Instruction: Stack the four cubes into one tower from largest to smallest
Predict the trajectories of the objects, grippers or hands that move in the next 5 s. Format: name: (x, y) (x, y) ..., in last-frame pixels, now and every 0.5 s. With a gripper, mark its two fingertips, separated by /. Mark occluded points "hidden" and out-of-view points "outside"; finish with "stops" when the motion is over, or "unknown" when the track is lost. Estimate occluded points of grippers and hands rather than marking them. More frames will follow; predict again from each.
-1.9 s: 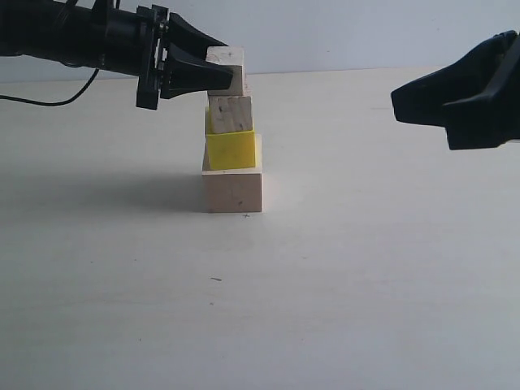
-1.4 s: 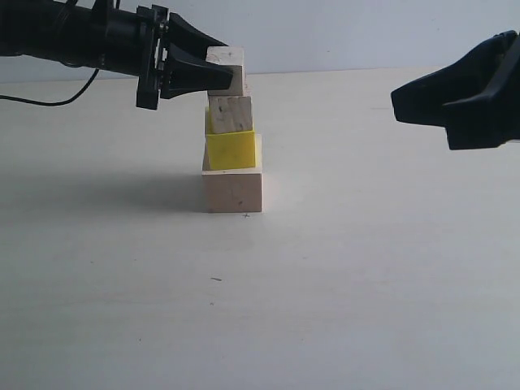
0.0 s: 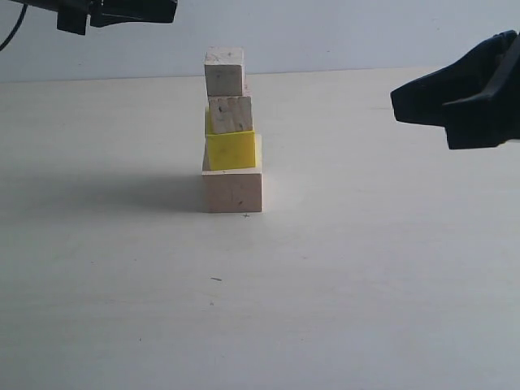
robot's left gripper: (180, 12)/(180, 12) (158, 86)/(158, 86) (158, 91)/(158, 91) (177, 130)/(177, 129) (178, 122)/(178, 122) (185, 121)/(185, 121) (191, 120)/(191, 120) (191, 119)/(192, 119) (194, 120)/(194, 119) (194, 120)/(195, 120) (198, 117)/(199, 117)
robot's right gripper: (391, 108)/(392, 108) (354, 149)/(354, 149) (328, 159)/(328, 159) (321, 153)/(322, 153) (328, 125)/(328, 125) (295, 140)/(295, 140) (279, 146)/(279, 146) (278, 142)/(278, 142) (275, 142)/(275, 142) (265, 149)/(265, 149) (264, 149)/(264, 149)

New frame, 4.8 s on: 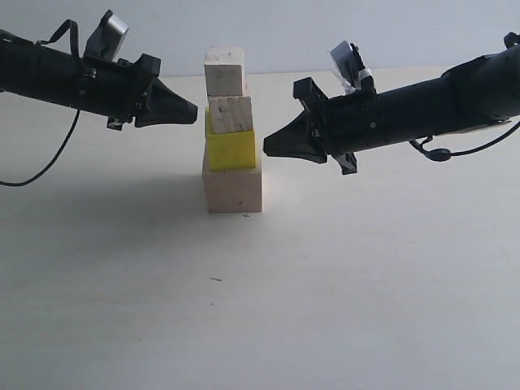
robot's left gripper: (199, 117)/(199, 117) (199, 121)/(199, 121) (205, 123)/(205, 123) (205, 122)/(205, 122) (206, 120)/(206, 120) (206, 120)/(206, 119) (206, 119)/(206, 119) (206, 119)/(206, 119) (206, 119)/(206, 119) (210, 125)/(210, 124) (204, 121)/(204, 121)
robot's right gripper: (264, 149)/(264, 149) (264, 149)/(264, 149) (255, 154)/(255, 154) (257, 154)/(258, 154) (261, 149)/(261, 150) (259, 148)/(259, 148) (257, 147)/(257, 147) stops

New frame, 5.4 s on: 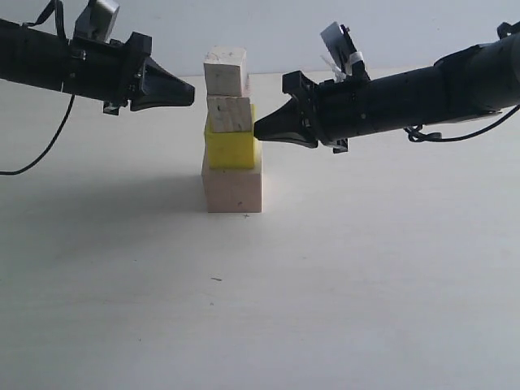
robot's left gripper: (198, 99)/(198, 99) (197, 88)/(197, 88) (195, 73)/(196, 73) (206, 73)/(206, 73) (208, 67)/(208, 66) (217, 68)/(217, 67) (219, 68)/(219, 68) (218, 66)/(218, 66) (218, 66)/(218, 66) (214, 65)/(214, 65) (209, 60)/(209, 59)
robot's right gripper: (255, 132)/(255, 132) (261, 104)/(261, 104) (257, 78)/(257, 78) (254, 67)/(254, 67) (253, 63)/(253, 63) (254, 64)/(254, 64) (251, 65)/(251, 65) (250, 65)/(250, 65) (250, 63)/(250, 63) (243, 48)/(244, 48) (250, 46)/(251, 46)

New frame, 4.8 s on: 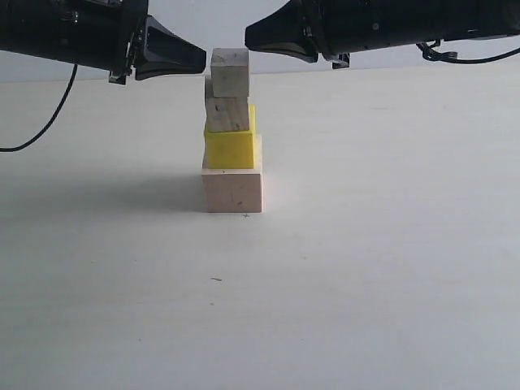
robot's left gripper: (211, 63)/(211, 63) (204, 67)/(204, 67) (203, 68)/(203, 68) (202, 72)/(203, 71) (196, 89)/(196, 88) (195, 91)/(195, 90) (200, 94)/(201, 94) (200, 95)/(200, 95) (201, 97)/(201, 96) stops
robot's right gripper: (244, 41)/(244, 41) (265, 58)/(265, 58) (240, 74)/(240, 74) (242, 73)/(242, 73) (243, 73)/(243, 73) (255, 90)/(256, 90) stops

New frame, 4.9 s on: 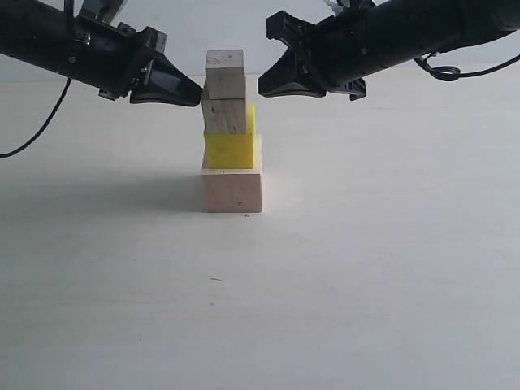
robot's left gripper: (204, 99)/(204, 98) (203, 98)/(204, 98) (160, 79)/(161, 79) (133, 99)/(133, 99) (81, 62)/(82, 61) (34, 25)/(35, 24) outside outside outside outside outside
robot's right gripper: (258, 89)/(259, 90) (259, 90)/(259, 90) (291, 79)/(292, 79) (346, 36)/(346, 36) (374, 24)/(374, 24) (381, 12)/(381, 12) stops

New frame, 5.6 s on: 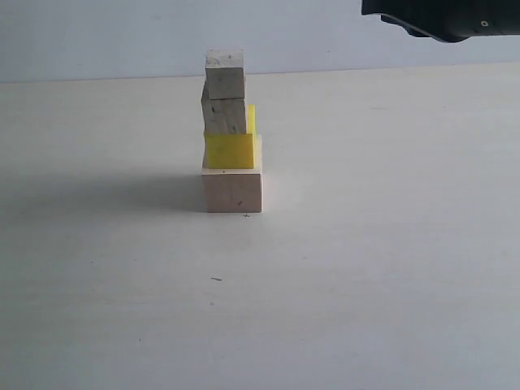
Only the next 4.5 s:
robot's right gripper: (381, 12)/(381, 12) (381, 12)/(381, 12) (381, 12)/(381, 12) (381, 12)/(381, 12) (381, 12)/(381, 12) outside outside outside outside outside

